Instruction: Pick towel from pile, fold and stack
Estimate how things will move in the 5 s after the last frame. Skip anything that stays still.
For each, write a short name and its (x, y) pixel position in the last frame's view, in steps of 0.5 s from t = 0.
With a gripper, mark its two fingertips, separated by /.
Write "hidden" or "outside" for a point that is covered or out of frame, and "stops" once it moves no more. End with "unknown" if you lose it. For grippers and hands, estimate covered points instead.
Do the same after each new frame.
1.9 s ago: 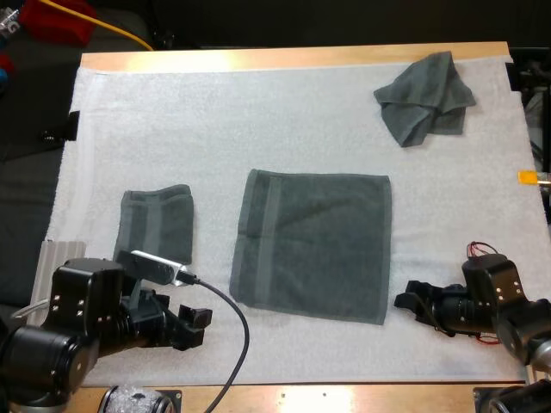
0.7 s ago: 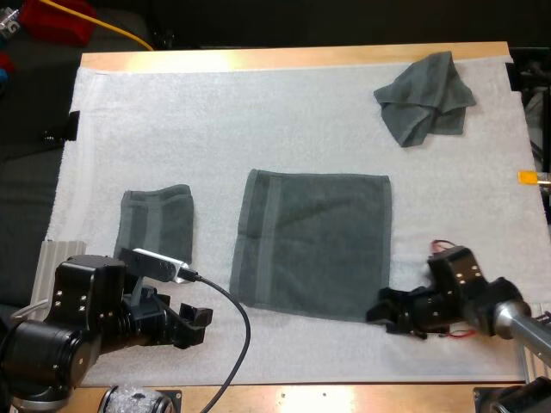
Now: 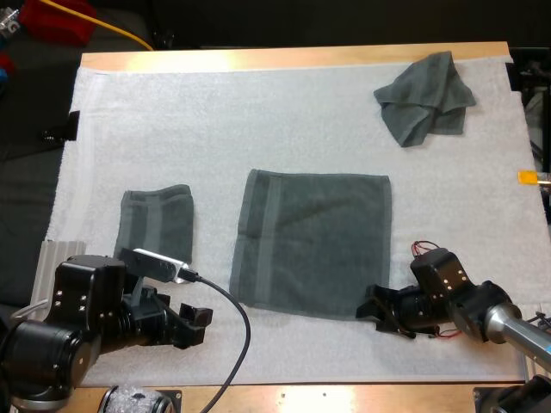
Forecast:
dark green towel: (313, 245) (313, 245) (313, 245) (313, 245) (313, 245) (313, 245) (313, 245) (314, 247) (312, 258) (310, 262) (309, 249)
robot's left gripper: (171, 302)/(210, 307) (182, 278)/(220, 282) (198, 289)/(233, 289) (216, 292)/(247, 292) (233, 290)/(261, 286) (247, 292)/(271, 286) (248, 296)/(262, 292) (249, 300)/(250, 300) (245, 316)/(246, 316) (249, 332)/(250, 333) (262, 277)/(263, 277)
robot's right gripper: (362, 315)/(383, 320) (376, 316)/(376, 316) (376, 316)/(376, 316) (375, 316)/(376, 317) (375, 316)/(376, 316) (375, 316)/(376, 316) (375, 316)/(376, 316) (375, 316)/(375, 316) (379, 315)/(379, 315) (375, 312)/(375, 312) (349, 272)/(349, 273)

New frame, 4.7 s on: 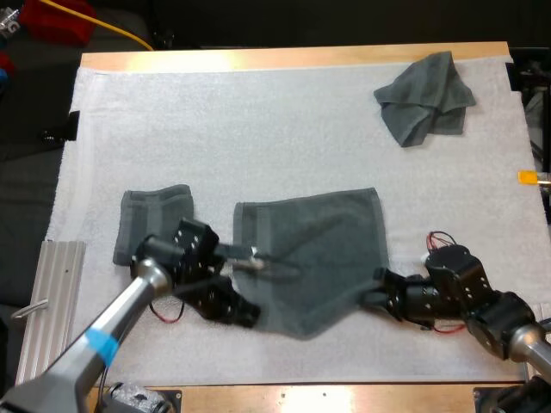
dark green towel: (309, 260) (308, 242) (308, 233) stops
robot's left gripper: (254, 312)/(255, 312) (267, 261)/(267, 261) (267, 226)/(267, 225) (263, 223)/(264, 223) (261, 219)/(263, 219) (243, 201)/(270, 197) (233, 198)/(261, 196) (216, 201)/(247, 201) (216, 188)/(246, 184) (222, 190)/(250, 186) (222, 191)/(250, 186)
robot's right gripper: (364, 294)/(365, 295) (354, 252)/(354, 252) (356, 208)/(357, 209) (358, 202)/(358, 202) (349, 191)/(366, 210) (357, 186)/(382, 196) (370, 209)/(403, 210) (380, 222)/(417, 219) (406, 210)/(446, 208) (413, 203)/(445, 208) (395, 209)/(420, 215)

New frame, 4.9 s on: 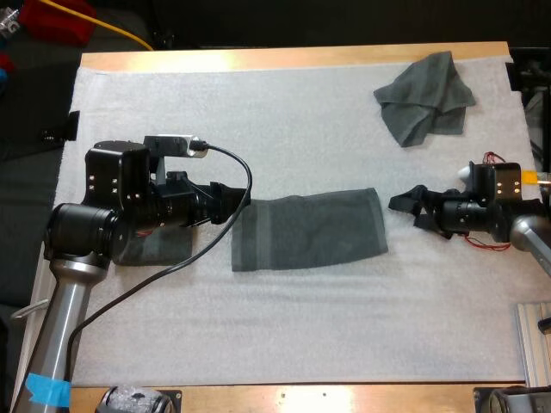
dark green towel: (308, 231) (308, 231) (308, 231) (316, 229) (359, 230) (379, 224) (360, 230) (352, 231) stops
robot's left gripper: (222, 191)/(250, 186) (222, 191)/(250, 186) (222, 191)/(250, 186) (219, 206)/(248, 200) (213, 237)/(244, 230) (226, 236)/(253, 231) (230, 233)/(257, 228) stops
robot's right gripper: (397, 207)/(423, 213) (376, 212)/(399, 219) (354, 220)/(376, 226) (377, 227)/(378, 227) (424, 233)/(425, 233) (441, 211)/(442, 211) (378, 227)/(379, 226) (343, 236)/(344, 236) (318, 232)/(345, 232) (290, 245)/(320, 241) (298, 237)/(330, 232)

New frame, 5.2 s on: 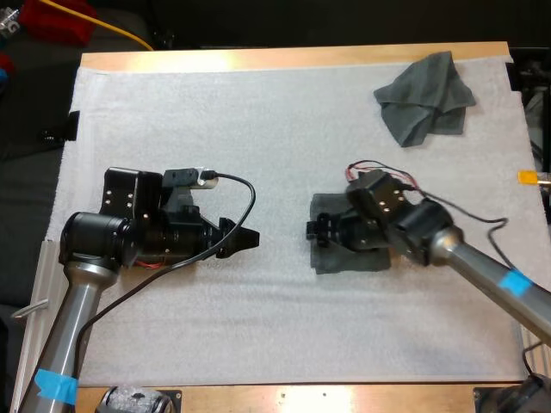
dark green towel: (349, 231) (349, 231) (349, 231) (349, 231) (349, 231) (349, 231) (349, 231) (349, 231) (346, 231) (342, 230) (324, 227)
robot's left gripper: (234, 234)/(259, 229) (234, 234)/(259, 229) (234, 234)/(259, 229) (237, 220)/(261, 216) (270, 216)/(300, 210) (298, 215)/(326, 204) (301, 234)/(328, 221) (307, 241)/(334, 226) (337, 249)/(365, 233) (349, 243)/(352, 241) (317, 231)/(319, 230)
robot's right gripper: (314, 235)/(348, 226) (348, 235)/(386, 219) (374, 231)/(414, 212) stops

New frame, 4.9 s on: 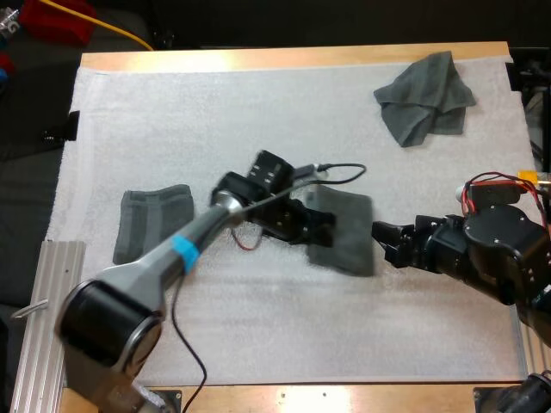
dark green towel: (339, 230) (265, 218) (191, 205) (160, 203) (158, 208) (156, 213) stops
robot's left gripper: (331, 236)/(333, 235) (244, 204)/(247, 204) (176, 203)/(179, 202) (156, 211)/(158, 210) (127, 209)/(154, 207) (107, 205)/(143, 204) (143, 201)/(176, 196) (144, 229)/(176, 223) (129, 192)/(164, 186) (106, 180)/(146, 174) (97, 185)/(139, 180)
robot's right gripper: (375, 231)/(416, 212) (375, 231)/(416, 212) (375, 231)/(416, 212) (375, 231)/(416, 212) (375, 231)/(416, 212) (375, 231)/(416, 212) (375, 231)/(416, 212) (375, 231)/(416, 212) (375, 231)/(416, 212) (399, 213)/(445, 194) (475, 187)/(527, 181)

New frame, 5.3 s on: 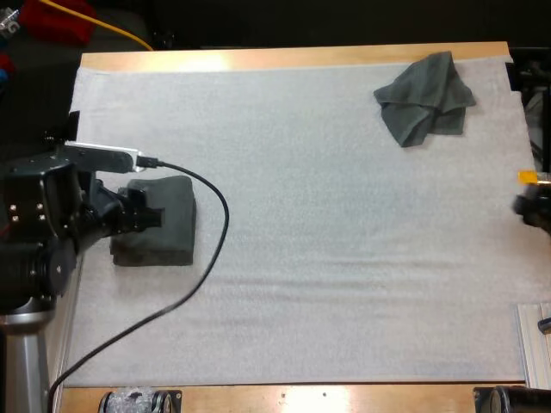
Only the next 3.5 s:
robot's left gripper: (106, 186)/(148, 184) (102, 218)/(147, 218) (78, 290)/(127, 295) (72, 346)/(123, 353) (94, 316)/(140, 322) (119, 297)/(160, 302) stops
robot's right gripper: (537, 195)/outside outside outside (549, 327)/outside (541, 304)/outside (517, 293)/outside stops

